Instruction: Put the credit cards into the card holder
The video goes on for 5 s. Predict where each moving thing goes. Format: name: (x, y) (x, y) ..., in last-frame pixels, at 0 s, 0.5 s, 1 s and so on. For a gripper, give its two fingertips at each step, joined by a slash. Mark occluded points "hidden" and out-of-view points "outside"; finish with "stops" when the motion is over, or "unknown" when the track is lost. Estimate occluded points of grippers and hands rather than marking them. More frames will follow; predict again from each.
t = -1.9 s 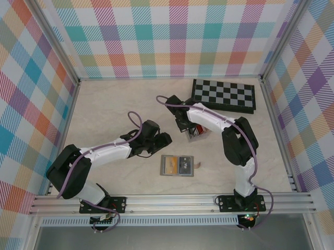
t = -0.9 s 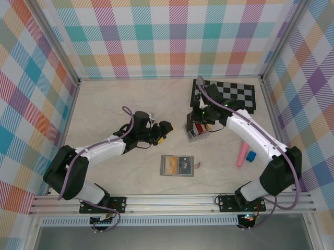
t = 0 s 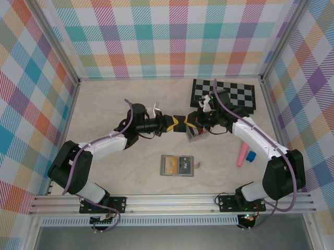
black credit card: (180, 124) (179, 122) (179, 121) (179, 121) (179, 122) (178, 125) (175, 131) (172, 134) (169, 138) (171, 134) (173, 130)
black credit card: hidden hidden (180, 121) (181, 121) (182, 121) (187, 121) (192, 124) (191, 127) (189, 129) (190, 131) hidden
robot's left gripper: (177, 123)/(178, 123) (177, 121)/(177, 121) (177, 120)/(178, 119) (177, 120)/(178, 119) (178, 120)/(178, 119) (177, 123)/(177, 122) (170, 132)/(170, 132) (168, 137)/(168, 137) (168, 137)/(168, 137) (169, 134)/(169, 134) (171, 129)/(171, 129)
robot's right gripper: (185, 122)/(185, 122) (181, 120)/(184, 123) (181, 118)/(183, 120) (183, 118)/(184, 120) (185, 117)/(186, 119) (191, 118)/(191, 119) (195, 117)/(195, 117) (192, 121)/(192, 121) (190, 124)/(193, 123) (188, 121)/(194, 122) (180, 130)/(186, 134)

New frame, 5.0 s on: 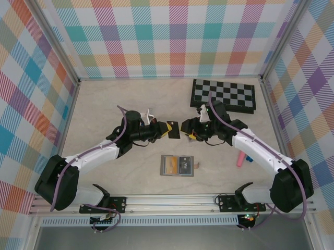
black credit card: (173, 130) (175, 129) (179, 134) (188, 147) (193, 155) (191, 155) (190, 156) (186, 157) (181, 158) (180, 159) (179, 160)
robot's left gripper: (171, 129)/(171, 129) (173, 127)/(173, 127) (173, 128)/(173, 128) (163, 141)/(169, 134) (157, 160)/(169, 155) (158, 166)/(170, 162) (159, 166)/(168, 163) (159, 165)/(168, 162) (154, 164)/(165, 160) (158, 165)/(167, 162) (158, 166)/(164, 164)
robot's right gripper: (180, 130)/(186, 134) (175, 128)/(178, 132) (177, 128)/(179, 130) (187, 134)/(188, 134) (195, 158)/(196, 158) (195, 160)/(195, 160) (191, 158)/(192, 158) (182, 154)/(183, 155) (183, 158)/(184, 159) (182, 161)/(183, 161) (179, 162)/(180, 162)

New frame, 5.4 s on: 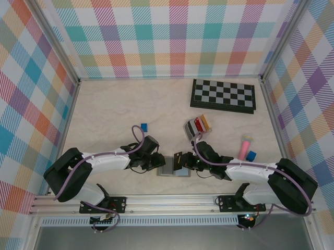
black credit card: (178, 161) (177, 162) (175, 163) (174, 164) (172, 164) (173, 165) (174, 166) (174, 166) (174, 167) (172, 167) (171, 168)
robot's right gripper: (179, 160)/(180, 161) (176, 163)/(177, 164) (174, 165)/(175, 165) (175, 165)/(176, 165) (171, 164)/(172, 164) (174, 165)/(175, 166) (173, 167)/(174, 167) (169, 164)/(170, 164) (174, 167)/(175, 167) (169, 167)/(170, 168) (169, 167)/(174, 168)

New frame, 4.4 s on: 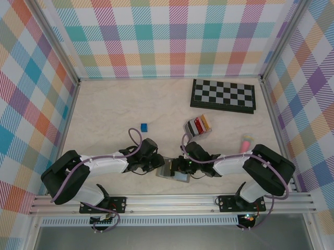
black credit card: (173, 167) (171, 168) (174, 169) (181, 171) (187, 172) (196, 173) (198, 173) (189, 168) (182, 164) stops
grey card holder wallet: (174, 169) (176, 170) (181, 171) (188, 173) (194, 174) (202, 176) (205, 176) (195, 170) (188, 165) (186, 164) (186, 164)
robot's left gripper: (159, 165)/(163, 163) (158, 165)/(162, 163) (159, 165)/(163, 163) (159, 165)/(163, 163) (160, 165)/(164, 163) (160, 164)/(164, 162) (161, 162)/(165, 160) (161, 163)/(165, 161) (148, 159)/(152, 156) (144, 160)/(149, 157) (151, 158)/(158, 155)
robot's right gripper: (171, 168)/(172, 168) (168, 166)/(172, 168) (170, 167)/(178, 169) (176, 168)/(186, 171) (182, 168)/(194, 172) (186, 169)/(204, 174) (188, 169)/(206, 174) (180, 164)/(195, 168) (174, 162)/(186, 164) (172, 161)/(186, 162) (192, 154)/(210, 157)

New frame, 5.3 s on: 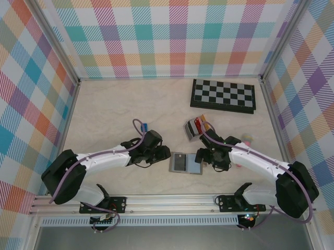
black credit card: (180, 162) (177, 162) (174, 162) (172, 161) stops
orange credit card: (205, 123) (205, 123) (205, 123) (205, 123) (205, 123) (206, 123) (207, 123) (208, 122) (206, 113) (194, 125) (189, 126)
grey card holder wallet: (186, 164) (184, 163) (181, 162) (178, 161) stops
robot's left gripper: (161, 157)/(169, 155) (163, 155)/(171, 153) (168, 149)/(176, 146) (176, 144)/(184, 140) (179, 139)/(188, 136) (179, 139)/(188, 136) (180, 139)/(188, 136) (180, 139)/(188, 136) (177, 140)/(186, 136) (174, 132)/(180, 125) (180, 126)/(183, 122)
robot's right gripper: (200, 160)/(218, 165) (186, 160)/(199, 163) (195, 137)/(208, 138) (204, 123)/(215, 122) (204, 122)/(215, 120) (204, 121)/(215, 119) (207, 119)/(214, 117) (210, 117)/(212, 117) (209, 113)/(210, 112) (196, 123)/(197, 123) (189, 123)/(190, 123)

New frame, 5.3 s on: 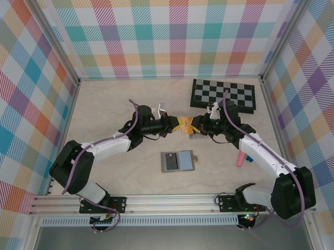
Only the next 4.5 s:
orange credit card: (186, 125) (174, 149) (174, 158) stops
robot's left gripper: (182, 123)/(182, 123) (172, 147)/(172, 147) (171, 156)/(171, 156) (172, 159)/(172, 159) (173, 158)/(173, 158) (172, 158)/(172, 158) (171, 156)/(171, 156) (171, 155)/(171, 155) stops
robot's right gripper: (189, 124)/(191, 125) (186, 150)/(199, 153) (191, 159)/(200, 160) (195, 160)/(199, 160) stops

